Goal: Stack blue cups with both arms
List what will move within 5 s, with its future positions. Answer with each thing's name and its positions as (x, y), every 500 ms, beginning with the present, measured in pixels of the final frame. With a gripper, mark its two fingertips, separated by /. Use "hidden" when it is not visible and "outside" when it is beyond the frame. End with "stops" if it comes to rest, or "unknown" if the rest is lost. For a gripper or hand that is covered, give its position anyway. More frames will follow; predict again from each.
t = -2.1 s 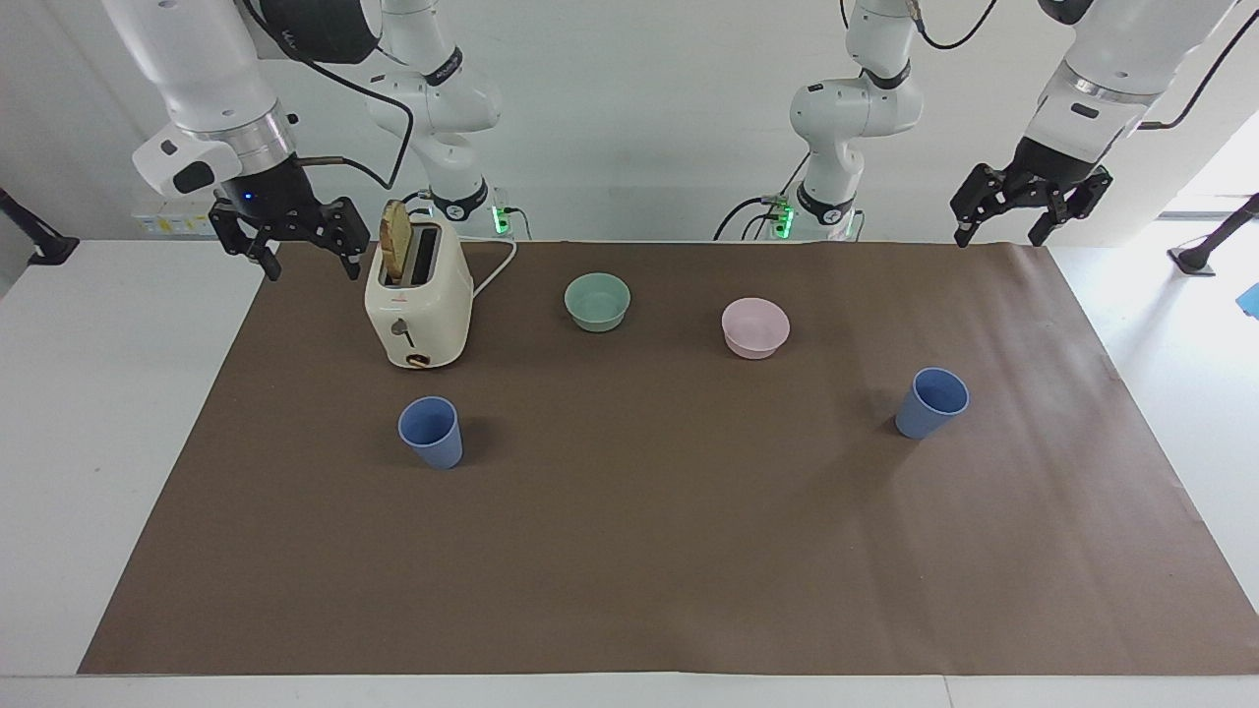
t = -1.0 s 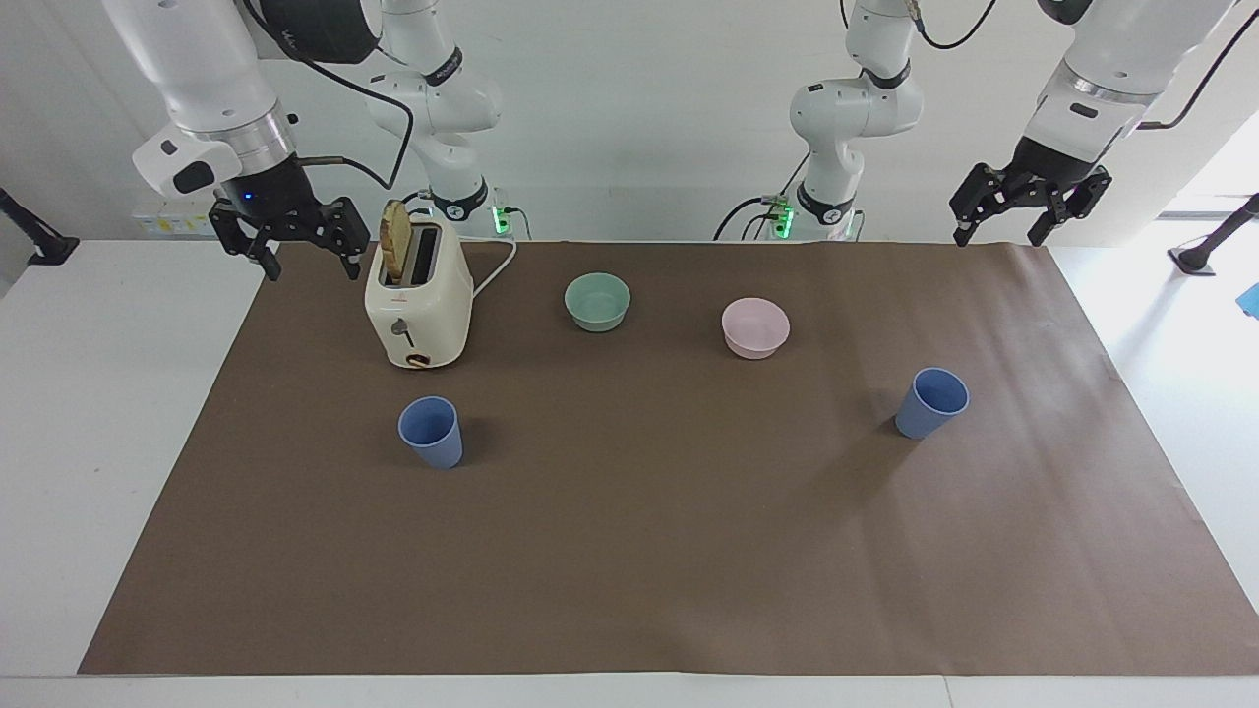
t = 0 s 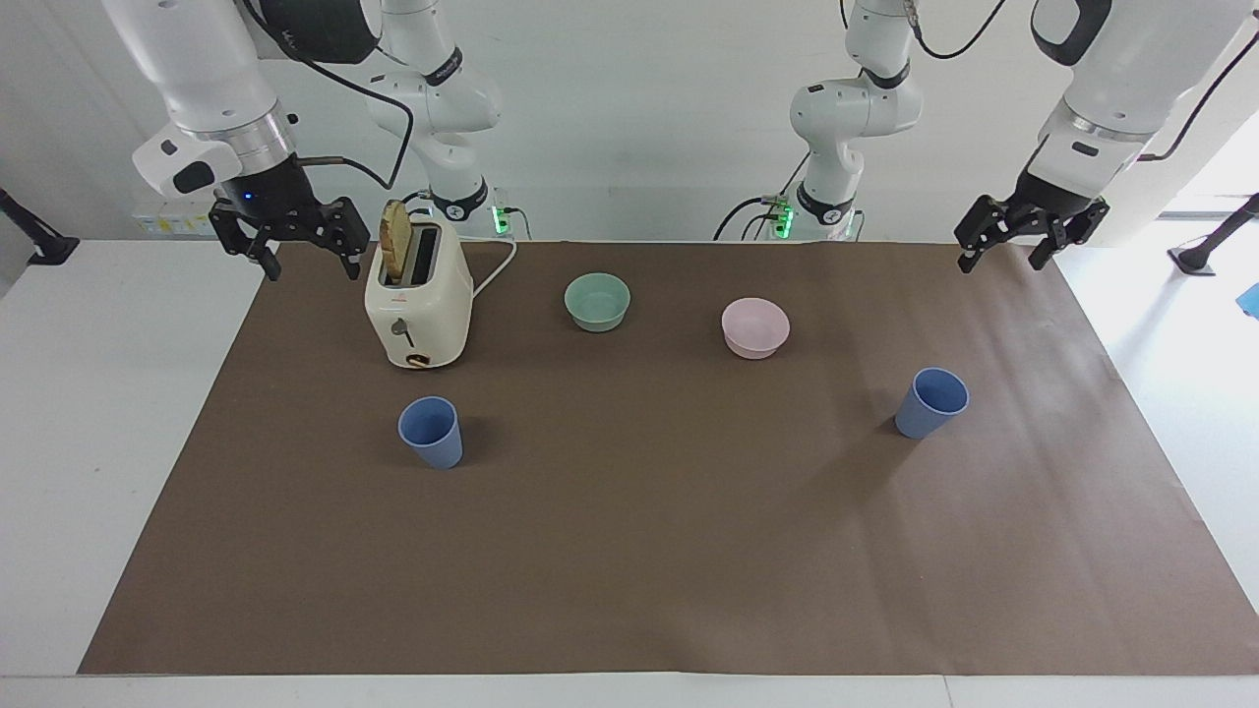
blue cup: (932, 403) (932, 403) (932, 403) (932, 403) (947, 408) (917, 411) (787, 412) (696, 419) (681, 421) stops
robot's left gripper: (969, 269)/(1035, 265) (987, 346)/(1043, 336) (957, 405)/(1004, 393) (950, 411)/(990, 398) (968, 410)/(971, 409) (965, 400)/(968, 399) (792, 405)/(795, 403) (705, 409)/(708, 409) (702, 414)/(704, 413) (693, 423)/(710, 418) (712, 426)/(761, 408)

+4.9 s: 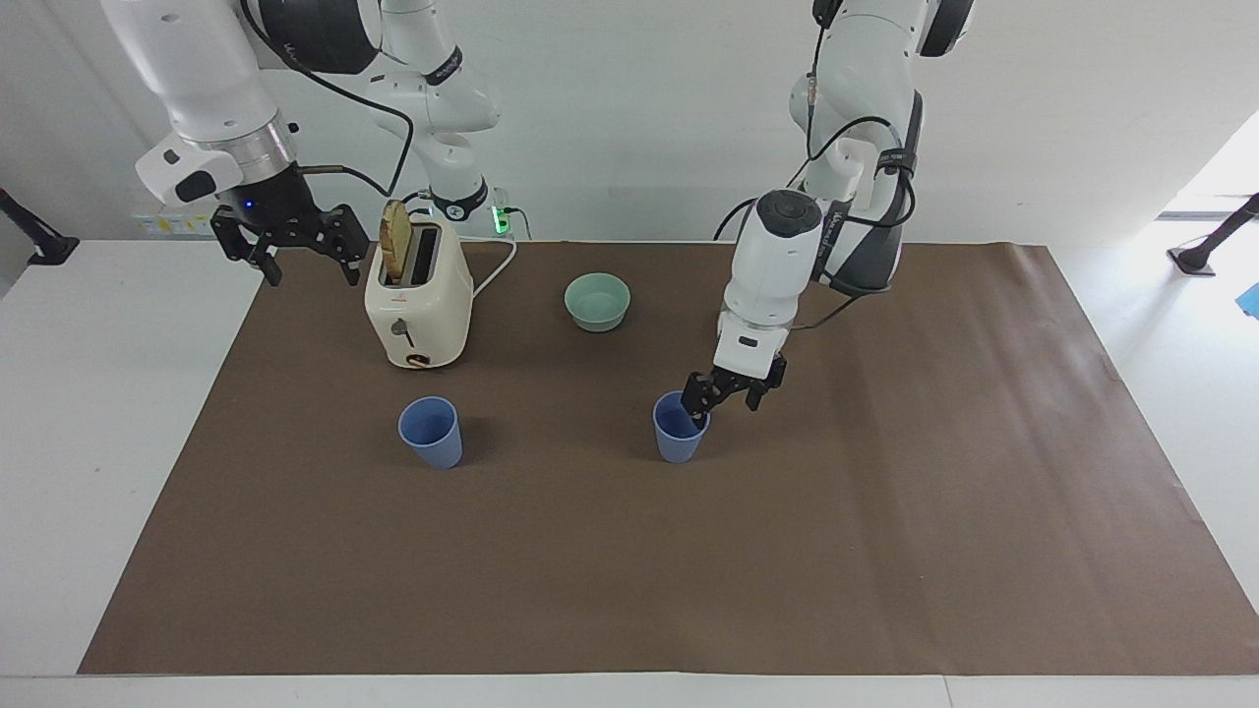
blue cup: (431, 431) (431, 431) (431, 431) (431, 431) (430, 433) (450, 433) (506, 422) (598, 394) (649, 372) (677, 375) (677, 391)
robot's left gripper: (700, 428)/(747, 411) (794, 399)/(847, 380) (886, 363)/(945, 351) (948, 321)/(1015, 319) (969, 257)/(1040, 256) (971, 244)/(1043, 243) (963, 241)/(1033, 242) stops
robot's right gripper: (279, 281)/(352, 281) (310, 338)/(377, 336) (349, 405)/(410, 403) (365, 430)/(424, 427) (385, 439)/(419, 437) (404, 441)/(407, 441) (465, 428)/(469, 428) (576, 388)/(580, 388) (620, 368)/(623, 368) (646, 372)/(650, 372) (647, 389)/(651, 389)

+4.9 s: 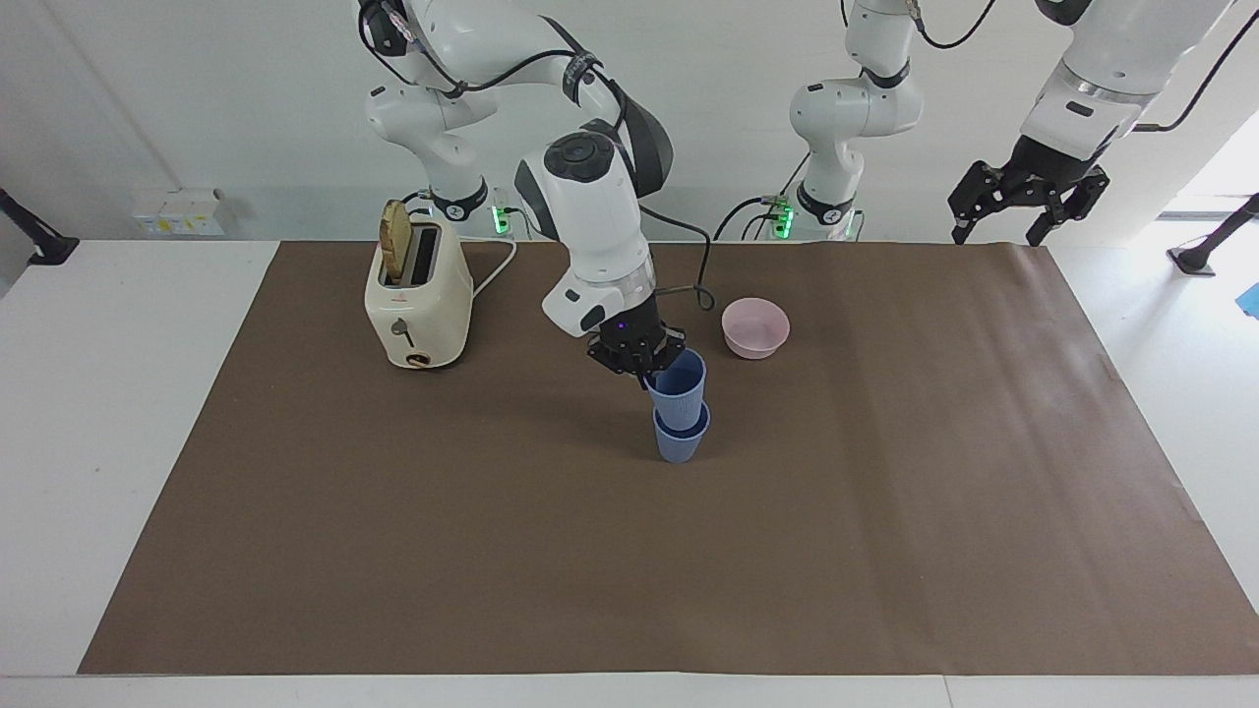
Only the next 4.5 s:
blue cup: (677, 389) (681, 395) (681, 406) (681, 415) stops
robot's right gripper: (646, 386)/(650, 386) (651, 391)/(655, 390) (653, 404)/(657, 404) (636, 407)/(670, 405) (605, 412)/(664, 412) (497, 392)/(562, 398) (380, 352)/(452, 353) (334, 281)/(411, 282) (307, 261)/(385, 261) (309, 261)/(386, 262)

